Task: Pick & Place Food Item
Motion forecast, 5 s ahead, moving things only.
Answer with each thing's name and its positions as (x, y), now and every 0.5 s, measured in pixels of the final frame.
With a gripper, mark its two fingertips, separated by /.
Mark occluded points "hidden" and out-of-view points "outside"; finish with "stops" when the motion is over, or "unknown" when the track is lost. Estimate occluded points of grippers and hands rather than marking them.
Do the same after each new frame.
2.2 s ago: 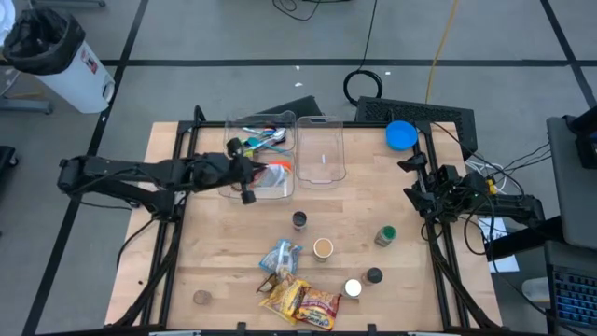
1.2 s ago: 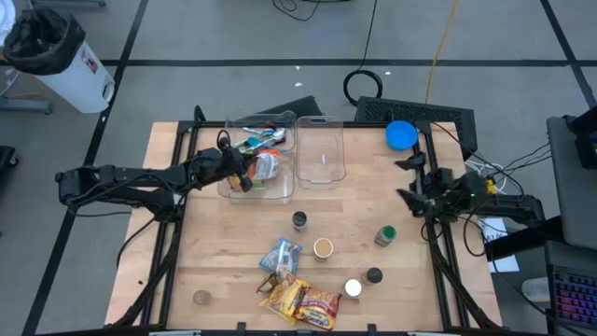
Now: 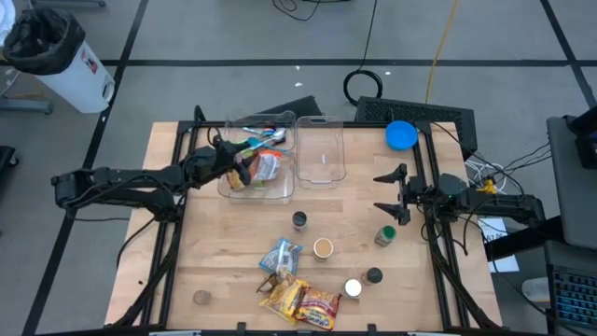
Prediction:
orange snack bag: (265, 166) (265, 167) (265, 167) (265, 167) (265, 167) (265, 167) (265, 167) (266, 167) (275, 183) stops
light blue snack bag: (281, 258) (281, 258) (281, 258) (281, 258) (280, 257) (277, 246) (264, 201) (246, 175) (245, 182) stops
robot's left gripper: (251, 144)/(259, 154) (264, 199)/(257, 216) (273, 227)/(268, 244) (286, 237)/(283, 253) (286, 240)/(285, 253) (283, 241)/(282, 241) (262, 186)/(262, 187) (240, 167)/(240, 168) (239, 178)/(239, 178) (234, 164)/(240, 174) (246, 166)/(253, 181)

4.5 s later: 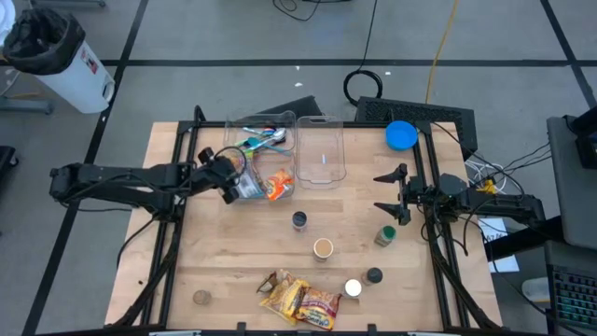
robot's left gripper: (234, 164)/(240, 174) (246, 166)/(253, 181) (259, 218)/(256, 235) (266, 254)/(261, 272) (274, 258)/(267, 277) (281, 233)/(276, 254) (265, 215)/(259, 236) (282, 241)/(276, 259) (289, 262)/(280, 277) (283, 253)/(275, 269) (264, 270)/(257, 288)

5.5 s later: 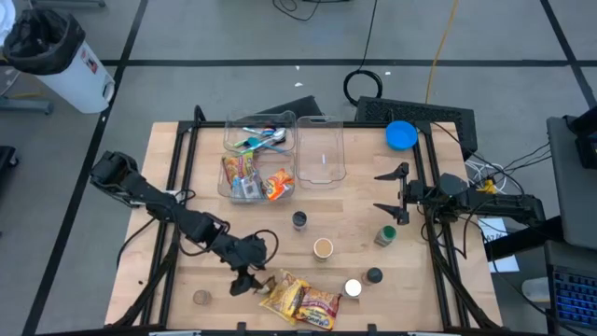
small brown snack packet: (266, 285) (264, 281) (264, 270) (276, 230) (300, 169) (320, 163) (322, 159) (326, 152) (328, 153) (327, 155) (324, 162)
robot's left gripper: (265, 270)/(262, 288) (261, 265)/(262, 281) (261, 271)/(261, 271) (270, 227)/(270, 227) (297, 163)/(297, 163) (317, 155)/(318, 155) (320, 153)/(320, 153) (322, 146)/(322, 147) (324, 146)/(324, 146) (324, 148)/(324, 148) (321, 153)/(321, 153)
robot's right gripper: (374, 204)/(375, 179) (374, 204)/(375, 179) (374, 204)/(375, 179) (373, 200)/(377, 176) (399, 228)/(397, 201) (399, 196)/(395, 169) (385, 176)/(382, 162) (385, 169)/(385, 156) (385, 157)/(390, 144) (343, 155)/(351, 134) (325, 151)/(331, 133)

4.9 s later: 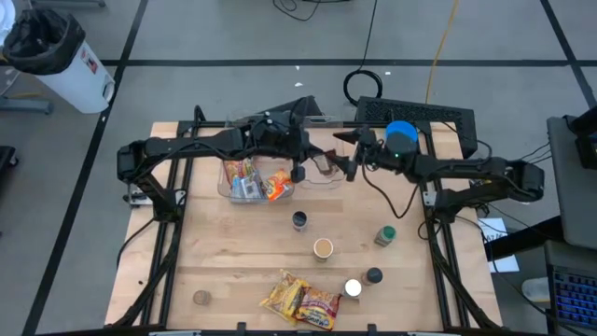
small brown snack packet: (325, 161) (324, 162) (321, 147) (317, 143) (313, 139) (309, 134) stops
robot's left gripper: (322, 152)/(322, 152) (321, 153)/(321, 153) (304, 135)/(305, 139) (294, 139)/(295, 143) (294, 140)/(294, 144) (293, 141)/(294, 144) (287, 197)/(286, 201) (269, 226)/(269, 230) (264, 245)/(266, 253) (221, 287)/(231, 298) (192, 302)/(207, 310)
robot's right gripper: (324, 149)/(332, 129) (326, 147)/(328, 140) (327, 132)/(327, 132) (307, 119)/(307, 119) (303, 123)/(303, 123) (300, 129)/(306, 121) (321, 152)/(327, 135) (344, 199)/(343, 179) (346, 205)/(345, 184) stops

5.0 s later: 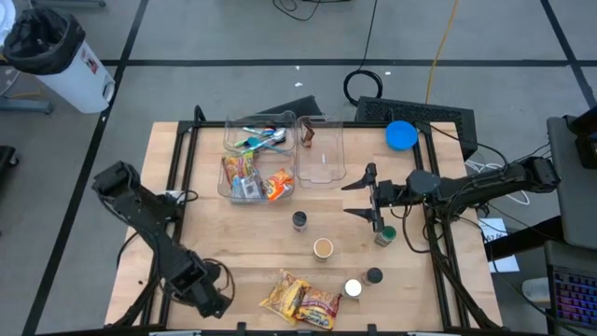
small clear spice jar: hidden hidden hidden hidden hidden hidden hidden (296, 181) (298, 188) (304, 181) (310, 169)
robot's left gripper: (192, 302)/(207, 310) (193, 302)/(208, 309) (194, 291)/(209, 297) (203, 281)/(216, 289) (199, 287)/(210, 295) (239, 265)/(247, 273) (288, 188)/(291, 199) (292, 175)/(295, 186) (295, 183)/(297, 194) (299, 173)/(302, 198) (315, 183)/(312, 205)
robot's right gripper: (344, 206)/(343, 186) (344, 206)/(343, 186) (344, 206)/(343, 186) (344, 206)/(343, 186) (344, 206)/(343, 186) (344, 206)/(343, 186) (327, 196)/(329, 177) (299, 188)/(301, 170) (295, 191)/(296, 177) (303, 183)/(305, 172) (335, 175)/(335, 174)

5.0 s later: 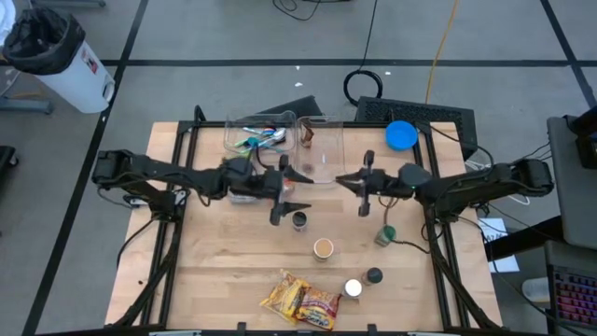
small clear spice jar: (310, 169) (323, 151) (332, 150) stops
robot's left gripper: (315, 183)/(312, 205) (312, 183)/(310, 204) (308, 198)/(306, 217) (305, 210)/(304, 230) (304, 211)/(304, 230) (304, 211)/(304, 230) (287, 252)/(284, 271) (287, 270)/(284, 284) (286, 263)/(285, 276) (287, 267)/(285, 280) (283, 264)/(283, 264)
robot's right gripper: (335, 175)/(335, 174) (338, 176)/(339, 174) (342, 181)/(343, 170) (341, 183)/(343, 169) stops

